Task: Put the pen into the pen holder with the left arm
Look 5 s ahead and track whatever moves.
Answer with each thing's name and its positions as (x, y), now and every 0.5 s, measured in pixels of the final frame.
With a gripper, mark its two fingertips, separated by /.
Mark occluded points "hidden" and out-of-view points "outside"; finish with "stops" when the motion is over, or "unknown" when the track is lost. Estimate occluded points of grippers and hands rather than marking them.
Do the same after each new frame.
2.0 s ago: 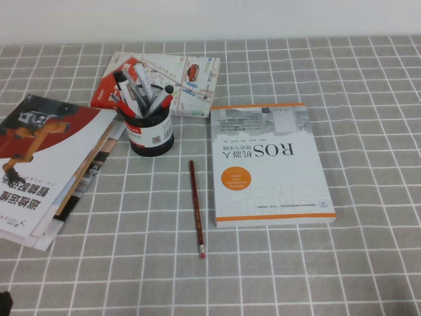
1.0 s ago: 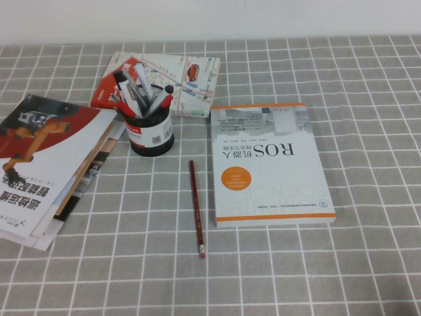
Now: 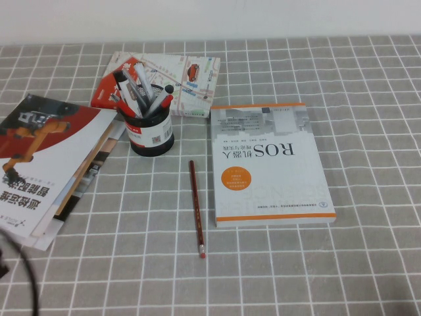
red pencil with eraser: (197, 209) (197, 209) (197, 209) (197, 209) (197, 209) (194, 209) (189, 210) (178, 215) (167, 175) (155, 124) (126, 64)
robot's left gripper: outside (80, 227)/(80, 227) (161, 221)/(161, 221) (181, 199)/(181, 199) (193, 191)/(198, 192) (182, 199)/(202, 201) (183, 208)/(200, 210) (178, 215)/(180, 216) (165, 171)/(167, 172) (171, 129)/(173, 130) (125, 57)/(126, 58)

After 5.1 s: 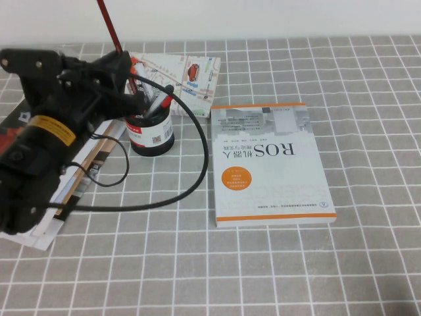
red pencil with eraser: (120, 52) (126, 61) (124, 65) (130, 74) (140, 85) stops
robot's left gripper: (124, 58)/(125, 58) (131, 68)/(132, 68) (125, 69)/(126, 69) (133, 83)/(135, 83) (119, 80)/(143, 82) (115, 44)/(122, 45) (19, 58)/(19, 58) outside (2, 243)/(2, 243) outside outside

